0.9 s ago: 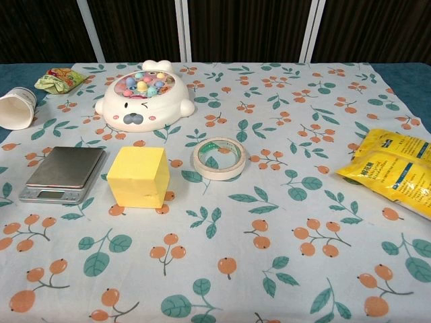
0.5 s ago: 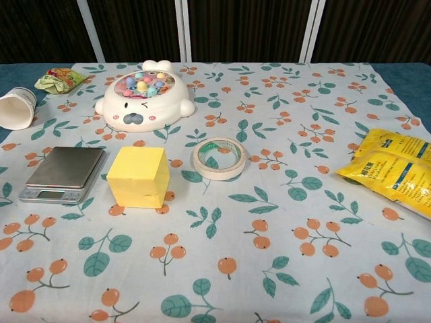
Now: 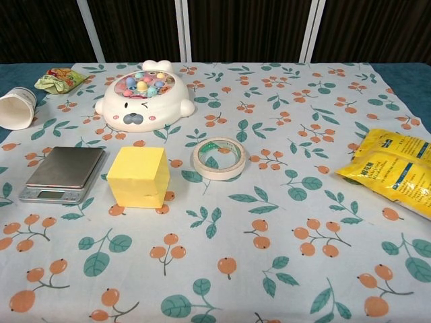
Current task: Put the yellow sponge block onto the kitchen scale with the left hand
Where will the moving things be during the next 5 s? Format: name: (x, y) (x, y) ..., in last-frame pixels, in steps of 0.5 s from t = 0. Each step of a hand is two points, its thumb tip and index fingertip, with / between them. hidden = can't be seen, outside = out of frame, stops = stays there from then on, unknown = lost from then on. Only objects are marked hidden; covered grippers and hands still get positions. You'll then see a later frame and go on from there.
yellow sponge block: (139, 176) (139, 176) (139, 176) (139, 176) (139, 176) (134, 160) (80, 137) (42, 124) (44, 132) (48, 142) (50, 146)
left robot hand: outside outside (35, 176)/(94, 94) (81, 189)/(133, 114) (114, 197)/(162, 134) (116, 178)/(154, 130) (62, 155)/(100, 107) (22, 140)/(64, 94) (22, 147)/(68, 105) (27, 157)/(72, 115) (29, 160)/(73, 119)

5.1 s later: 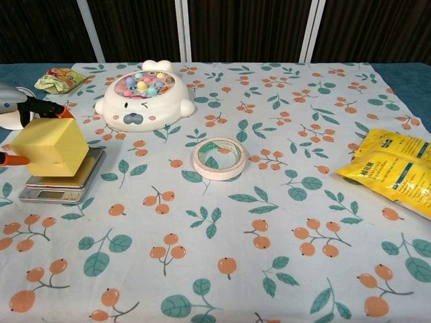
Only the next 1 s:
left robot hand: (29, 161)/(73, 120) (13, 167)/(74, 108) outside

